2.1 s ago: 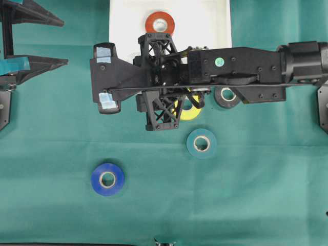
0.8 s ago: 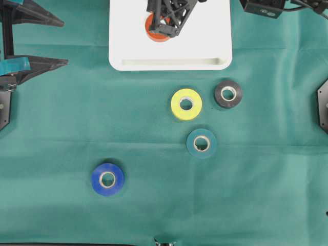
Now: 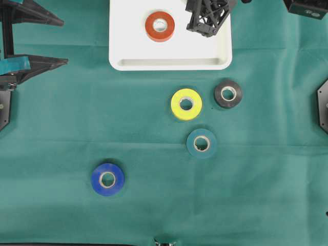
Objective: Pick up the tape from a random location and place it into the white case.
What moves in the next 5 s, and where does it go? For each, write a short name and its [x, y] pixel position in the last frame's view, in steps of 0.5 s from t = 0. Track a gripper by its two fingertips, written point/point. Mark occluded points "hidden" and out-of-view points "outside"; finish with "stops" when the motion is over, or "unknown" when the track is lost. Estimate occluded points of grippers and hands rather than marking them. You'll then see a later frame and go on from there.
white tape roll: [198, 4] [195, 9] [197, 16] [197, 19] [197, 18] [197, 18] [197, 18] [197, 18] hidden [197, 18] [197, 18]
robot's right gripper: [186, 6]/outside [183, 18]/[188, 5] [187, 35]/[192, 24] [188, 34]/[194, 23] [181, 39]/[194, 14] [184, 21]/outside outside [180, 24]/outside [174, 67]/[183, 28] [225, 66]/[232, 23] [263, 72]/[268, 29]

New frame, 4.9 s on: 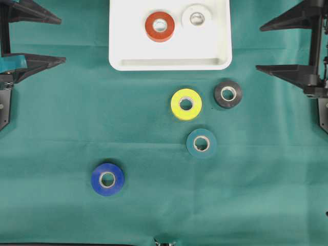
robot's left gripper: [62, 18]/[66, 65] [56, 18]/[59, 66] [70, 45]/[66, 95] [80, 62]/[71, 113] [128, 69]/[121, 118] [189, 78]/[182, 128] [218, 78]/[211, 130] [215, 81]/[210, 129] [206, 85]/[201, 130] [207, 84]/[202, 129] [200, 92]/[196, 131]

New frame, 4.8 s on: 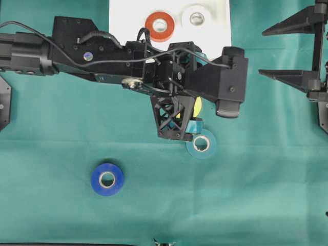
yellow tape roll: [186, 104] [186, 104] [186, 104] [186, 104] [185, 104] [184, 105] [183, 105] [188, 101] [193, 98] [198, 94] [198, 91]
robot's left gripper: [205, 86]/[201, 128] [196, 96]/[193, 133] [187, 99]/[185, 132] [184, 96]/[182, 128] [185, 99]/[182, 131] [181, 111]/[180, 119] [182, 112]/[181, 120] [187, 110]/[186, 119] [194, 103]/[193, 113] [200, 101]/[198, 112] [199, 94]/[197, 106]

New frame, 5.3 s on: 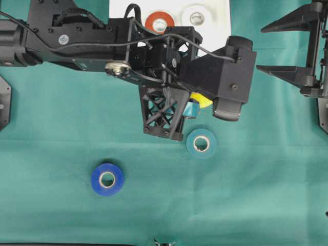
yellow tape roll: [197, 89] [197, 86] [190, 28] [172, 7] [152, 14] [148, 15] [144, 21] [139, 34] [138, 41] [135, 42] [136, 43]
robot's left gripper: [199, 94]/[197, 106] [199, 89]/[197, 101] [187, 22]/[187, 33] [173, 12]/[174, 23] [147, 21]/[148, 32] [145, 20]/[146, 31] [145, 26]/[146, 36] [140, 40]/[141, 49] [140, 47]/[142, 55] stops

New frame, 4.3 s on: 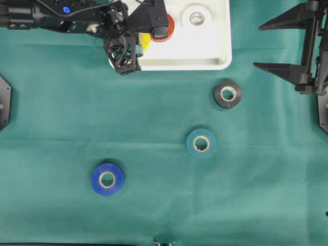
robot's left gripper: [138, 46]/[140, 54] [139, 48]/[141, 56] [136, 37]/[143, 67] [135, 36]/[142, 67] [134, 20]/[141, 55] outside/[146, 40] [141, 10]/[145, 54] [146, 46]/[145, 91] [136, 43]/[135, 89] [111, 36]/[110, 85] [102, 33]/[101, 83]

